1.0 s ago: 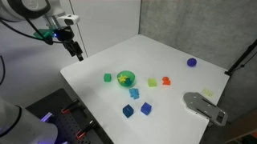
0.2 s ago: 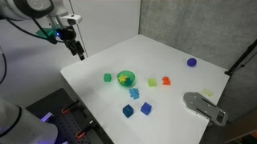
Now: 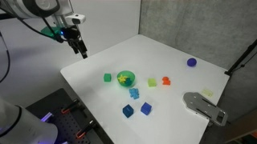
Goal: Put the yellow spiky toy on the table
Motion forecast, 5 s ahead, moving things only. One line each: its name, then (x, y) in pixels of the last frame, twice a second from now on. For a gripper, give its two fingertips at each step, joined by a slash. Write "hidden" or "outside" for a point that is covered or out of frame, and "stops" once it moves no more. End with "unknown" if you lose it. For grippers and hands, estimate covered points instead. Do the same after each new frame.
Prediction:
yellow spiky toy: (122, 79) (122, 79) (122, 79) (122, 79) (122, 79) (122, 79) (122, 79) (122, 79) (122, 79) (123, 78) (128, 72)
gripper: (85, 58)/(78, 54) (95, 56)/(88, 51) (107, 55)/(101, 50) (118, 61)/(112, 55) (124, 70)/(119, 64) (125, 77)/(120, 71) (124, 80)/(119, 74) (124, 79)/(120, 75) (122, 78)/(121, 77) (122, 77)/(122, 76) (128, 69)/(127, 68)

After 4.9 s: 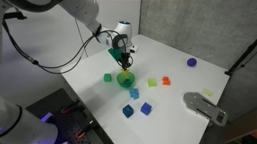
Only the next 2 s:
yellow spiky toy: (125, 72) (138, 71) (142, 76) (144, 80) (144, 80)
gripper: (125, 70)/(125, 70) (138, 69)/(137, 68) (146, 67)/(142, 61) (139, 60)/(134, 52) (124, 50)/(116, 43)

